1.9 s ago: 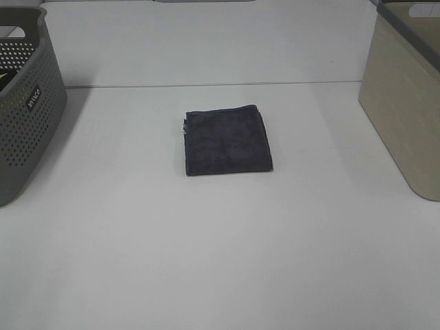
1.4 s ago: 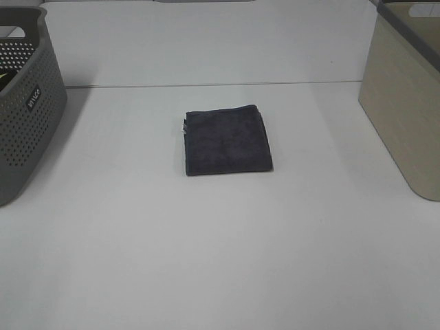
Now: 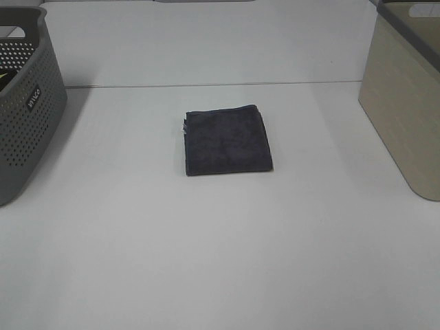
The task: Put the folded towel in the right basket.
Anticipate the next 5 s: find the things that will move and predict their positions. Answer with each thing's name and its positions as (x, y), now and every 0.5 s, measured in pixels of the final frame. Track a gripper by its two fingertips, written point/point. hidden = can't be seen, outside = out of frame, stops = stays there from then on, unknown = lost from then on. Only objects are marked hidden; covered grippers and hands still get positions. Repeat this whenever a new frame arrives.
black robot gripper: outside outside outside outside outside outside outside (299, 31)/(325, 36) (273, 73)/(298, 79) (247, 115)/(271, 122) (234, 140)/(260, 148)

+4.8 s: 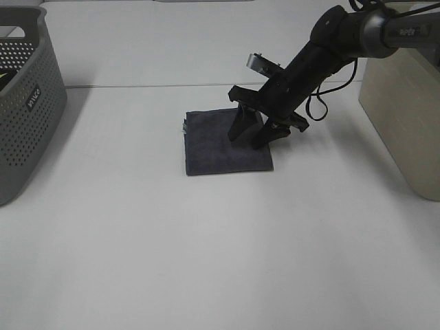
dark folded towel: (228, 140) (228, 140) (228, 140) (221, 140) (214, 138) (231, 118) (278, 82) (343, 50) (407, 18) (429, 33) hidden
black robot gripper: (232, 140)/(255, 148) (239, 141)/(266, 147) (245, 142)/(278, 146) (236, 143)/(258, 147) (241, 139)/(243, 143) (243, 103)/(245, 106) (247, 65)/(249, 68) outside outside outside outside

